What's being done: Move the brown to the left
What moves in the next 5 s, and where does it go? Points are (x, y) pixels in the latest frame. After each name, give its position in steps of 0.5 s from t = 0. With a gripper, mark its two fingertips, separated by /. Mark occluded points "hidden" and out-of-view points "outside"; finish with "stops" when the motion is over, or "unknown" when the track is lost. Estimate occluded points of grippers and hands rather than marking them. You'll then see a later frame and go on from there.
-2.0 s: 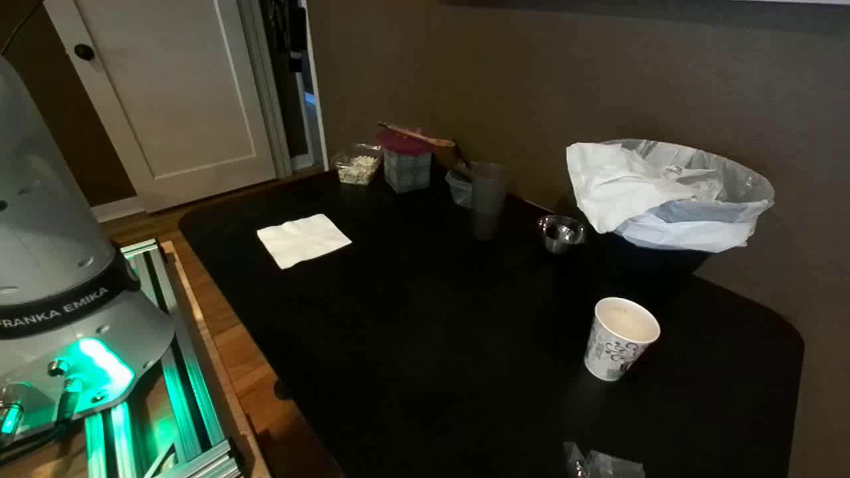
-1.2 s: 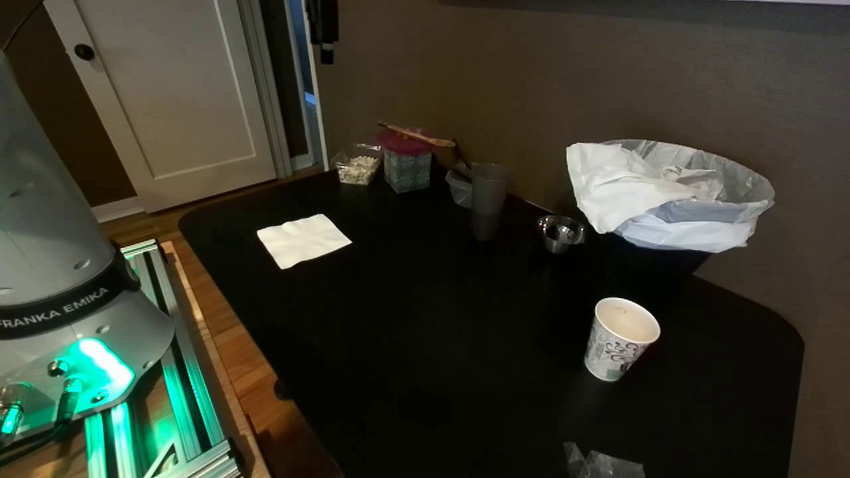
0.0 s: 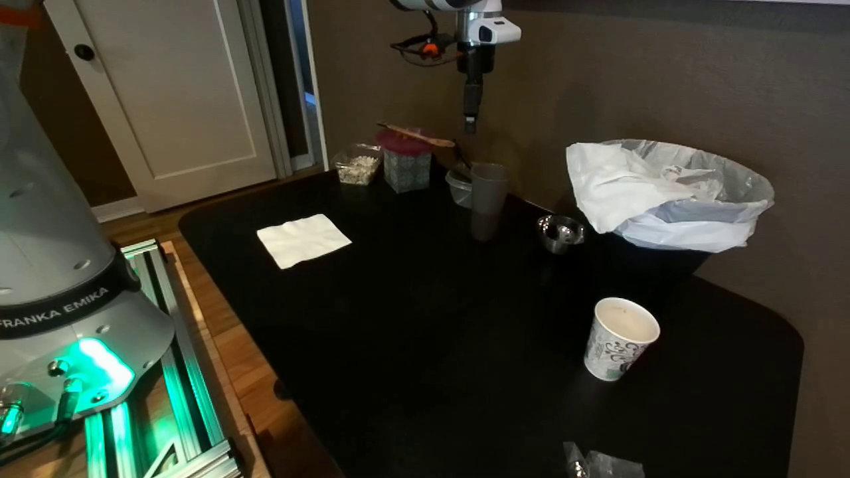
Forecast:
translucent cup with brown contents: (487, 200) (487, 200) (487, 200) (487, 200) (487, 200) (487, 200) (487, 200) (487, 198) (485, 195) (481, 191) (478, 182)
gripper: (472, 132)/(474, 120) (478, 140)/(479, 128) (479, 140)/(479, 128) (484, 140)/(485, 128) (491, 157)/(492, 147) (490, 167)/(490, 162) (494, 174)/(494, 169) (494, 171)/(494, 170) (491, 169)/(492, 168) (488, 165)/(488, 164) (483, 153)/(483, 152)

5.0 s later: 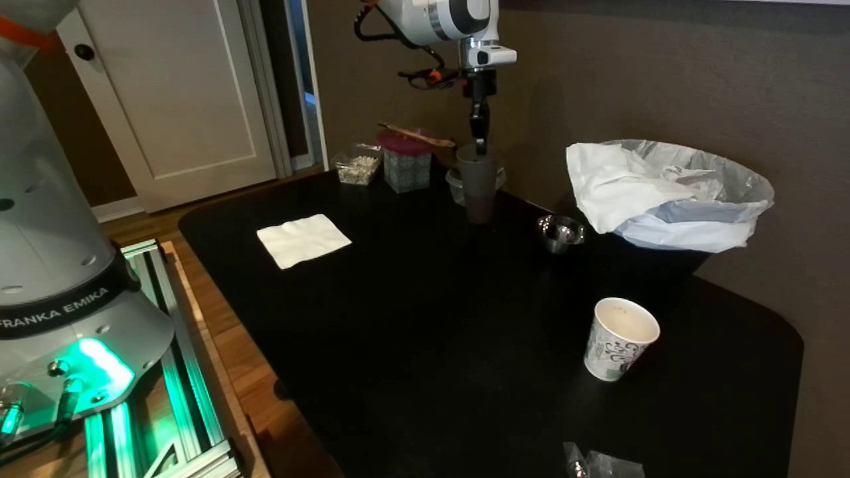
translucent cup with brown contents: (478, 182) (479, 176) (481, 171) (482, 166) (484, 172) (486, 177) (477, 181) (440, 181) (416, 179) (409, 177) (404, 170)
gripper: (483, 153)/(483, 152) (479, 144)/(479, 143) (470, 137)/(471, 137) (474, 133)/(474, 132) (475, 139)/(475, 139) (475, 152)/(475, 151) (469, 154)/(468, 154) (432, 151)/(432, 151) (410, 151)/(410, 151) (402, 147)/(401, 148) (395, 140)/(394, 140)

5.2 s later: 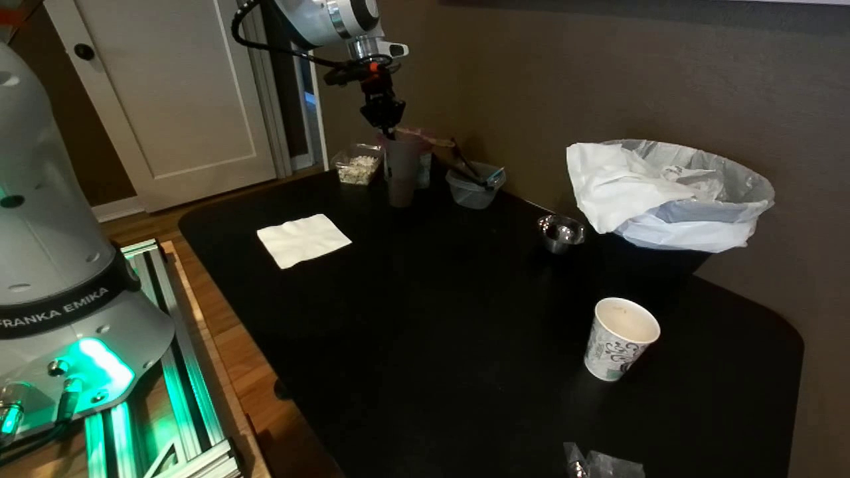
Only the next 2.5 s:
gripper: (393, 141)/(391, 141) (398, 146)/(397, 146) (405, 151)/(401, 151) (415, 144)/(394, 147) (417, 117)/(387, 121) (442, 108)/(413, 105)

